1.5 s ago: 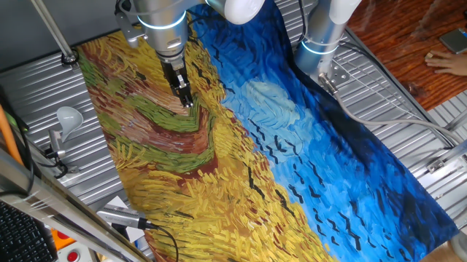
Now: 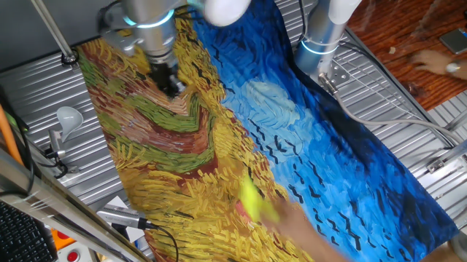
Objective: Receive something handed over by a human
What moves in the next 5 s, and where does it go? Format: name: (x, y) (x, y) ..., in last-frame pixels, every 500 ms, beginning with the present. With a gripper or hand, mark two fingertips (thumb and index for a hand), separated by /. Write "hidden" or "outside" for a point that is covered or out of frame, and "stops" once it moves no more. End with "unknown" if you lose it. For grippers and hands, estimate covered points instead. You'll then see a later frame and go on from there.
yellow-green caterpillar toy: (255, 203) (209, 164) (182, 141) (181, 138) (177, 134) (170, 133) (166, 134) (167, 129) stops
human hand on the left: (261, 218)/(271, 202) (215, 173)/(224, 161) (188, 146)/(197, 136) (187, 143)/(196, 135) (181, 138)/(192, 132) (177, 136)/(188, 131) (173, 138)/(185, 133) (172, 133)/(185, 130) (175, 129)/(188, 126) stops
human hand on the right: (416, 68)/(409, 60) (406, 62)/(400, 54) (416, 62)/(410, 54) (440, 67)/(432, 60) outside outside outside outside outside outside outside
gripper: (168, 101)/(168, 101) (160, 102)/(160, 102) (167, 105)/(166, 105) (173, 112)/(162, 105) (179, 120)/(159, 108) (176, 120)/(164, 110) (169, 120)/(164, 115) (175, 114)/(165, 108) (180, 116)/(162, 110) (176, 120)/(166, 116) (174, 122)/(165, 118)

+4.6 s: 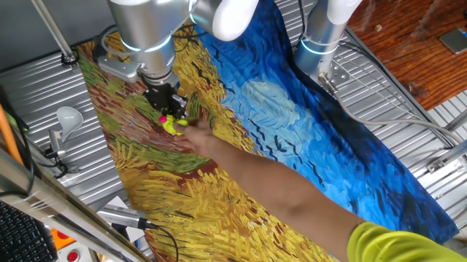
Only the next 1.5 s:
yellow-green caterpillar toy: (172, 126) (170, 126) (171, 120) (171, 115)
gripper: (176, 120)/(167, 116) (174, 121)/(166, 118) (173, 117)/(166, 114) (170, 104)/(162, 102)

